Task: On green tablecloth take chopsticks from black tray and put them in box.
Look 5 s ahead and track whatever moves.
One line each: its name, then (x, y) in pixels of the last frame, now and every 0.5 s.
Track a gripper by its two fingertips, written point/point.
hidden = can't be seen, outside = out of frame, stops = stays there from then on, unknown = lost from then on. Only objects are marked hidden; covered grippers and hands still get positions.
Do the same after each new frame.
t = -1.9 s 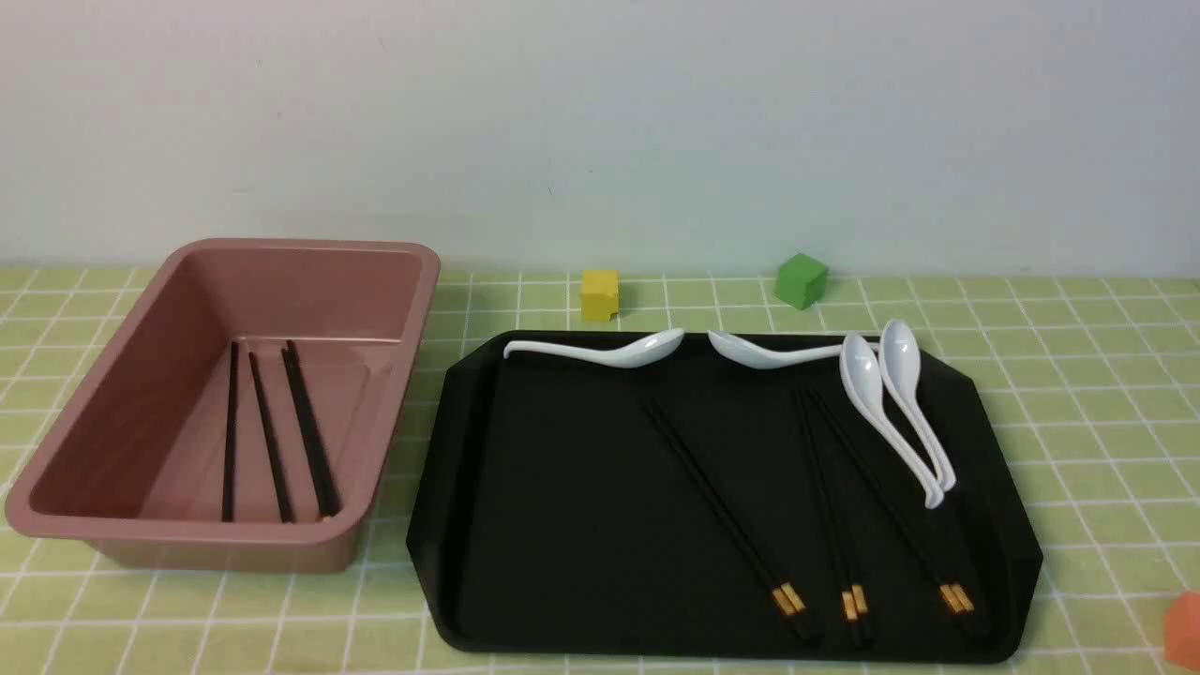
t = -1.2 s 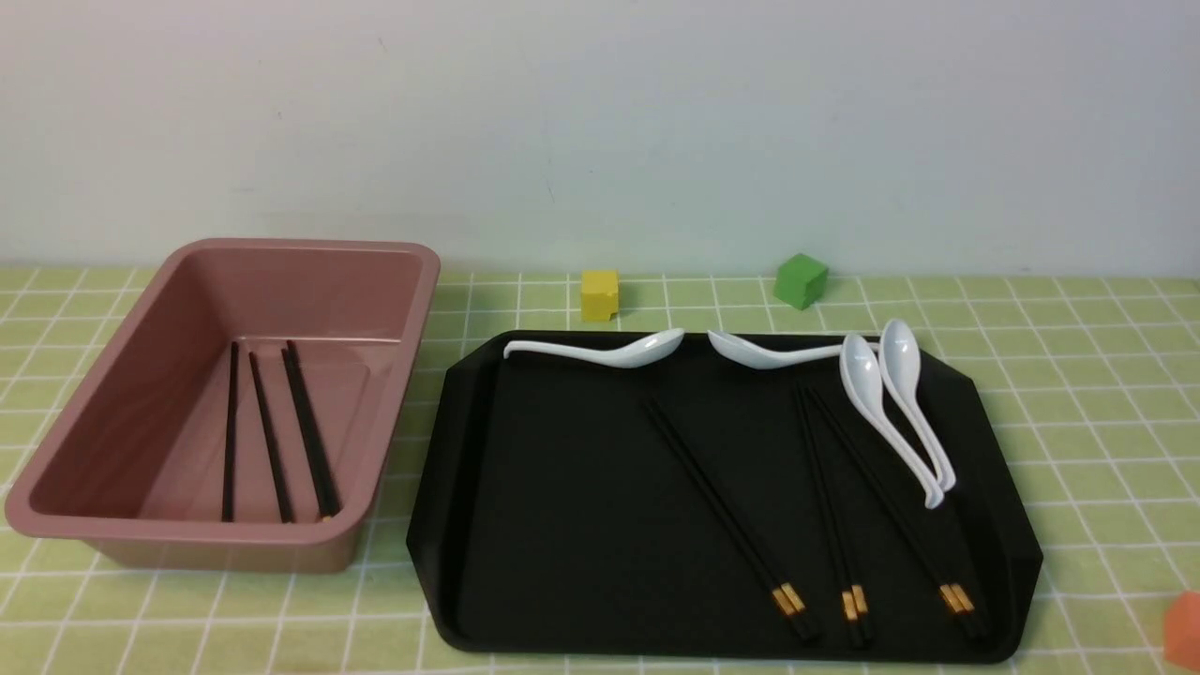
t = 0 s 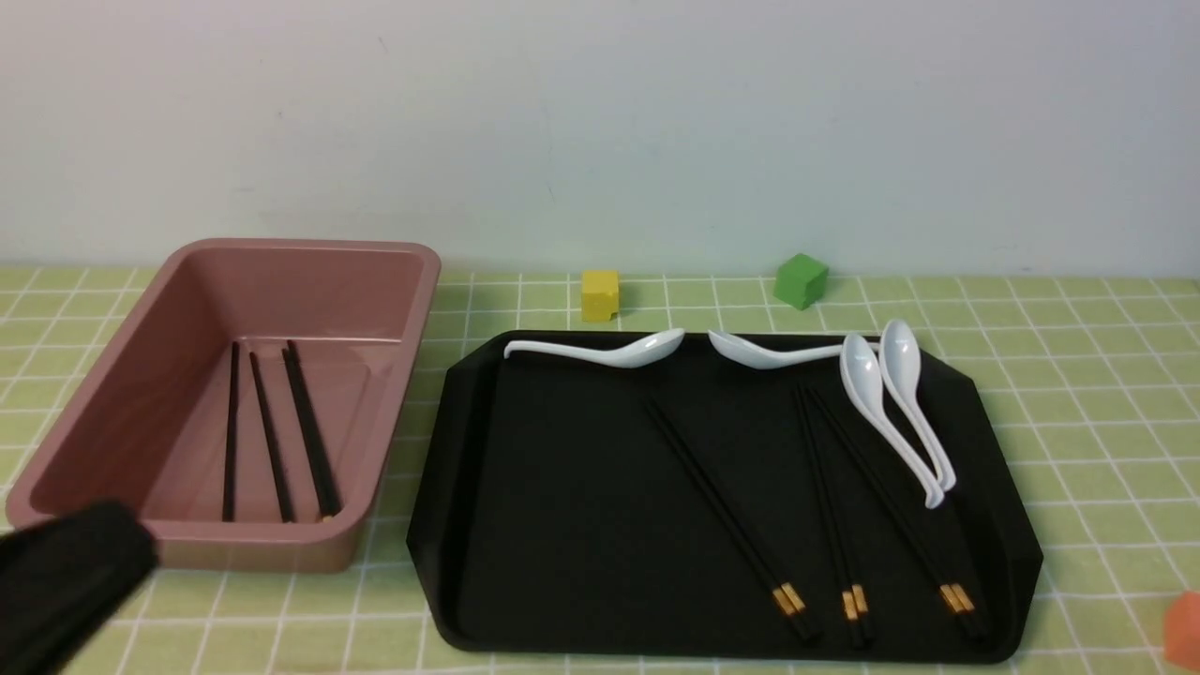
pair of black chopsticks with gold bands: (727, 518) (727, 518) (727, 518) (727, 518) (727, 518) (711, 527) (696, 533) (684, 538) (678, 499) (646, 303) (369, 310)
robot's left gripper: (126, 523)/(124, 515) (337, 612)/(337, 612) (597, 550)/(634, 540) (705, 542)/(750, 517) (724, 548)/(761, 521) (704, 568)/(733, 549) (682, 531)/(712, 514) (674, 554)/(706, 533) (685, 547)/(699, 538) (715, 363)/(733, 359) (291, 278)/(311, 277)

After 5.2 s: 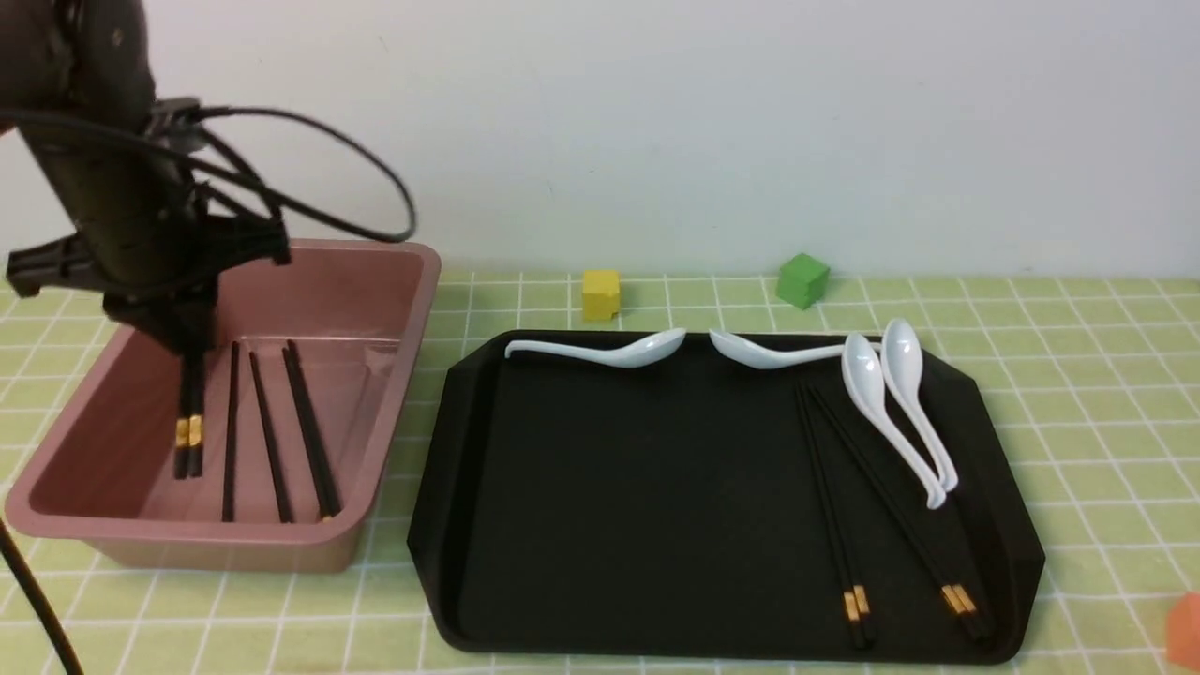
pair of black chopsticks with gold bands: (193, 367) (236, 433) (245, 438) (253, 443) stops
robot's left gripper: (188, 339)/(208, 336) (228, 422)/(249, 420) (177, 378)/(206, 375) (94, 385)/(94, 385) (89, 532)/(89, 532) (98, 554)/(98, 554) (29, 588)/(29, 588) outside outside stops

